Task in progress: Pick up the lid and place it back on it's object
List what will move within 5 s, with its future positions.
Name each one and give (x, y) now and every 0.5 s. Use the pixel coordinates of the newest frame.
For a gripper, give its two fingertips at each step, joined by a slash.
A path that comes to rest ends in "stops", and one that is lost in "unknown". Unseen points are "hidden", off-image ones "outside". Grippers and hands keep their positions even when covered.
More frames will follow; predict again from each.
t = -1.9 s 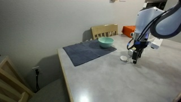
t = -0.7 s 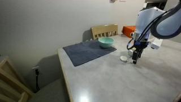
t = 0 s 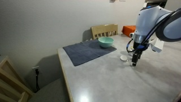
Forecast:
gripper: (138, 59)/(134, 65) (134, 59)/(131, 66) (128, 53)/(125, 60) (126, 53)/(122, 58) (127, 54)/(122, 59) (127, 54)/(121, 59) (129, 54)/(123, 59) (129, 57)/(123, 62) (127, 57)/(122, 62) (126, 58)/(122, 62) (125, 58)/(122, 62)

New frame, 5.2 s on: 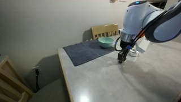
round silver lid: (122, 60) (123, 50) (134, 39) (141, 35) (142, 37) (139, 38) (140, 37) (144, 38) (143, 42) (138, 45) (139, 47)
gripper: (124, 57)/(120, 62) (125, 46)/(120, 52) (138, 35)/(131, 40) (144, 33)/(138, 36) (145, 35)/(140, 39) (143, 38)/(136, 39) (143, 36)/(136, 35) (148, 38)/(139, 36) (146, 42)/(138, 42) (141, 46)/(134, 45) (142, 47)/(135, 47)

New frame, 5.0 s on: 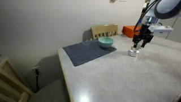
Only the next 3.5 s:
round silver lid: (139, 47) (136, 48) stops
gripper: (142, 47)/(135, 47) (140, 48)/(133, 48) (137, 47)/(131, 47) (138, 46)/(132, 47) (139, 49)/(132, 49) (139, 49)/(132, 50) (139, 46)/(129, 47) (139, 42)/(129, 43)

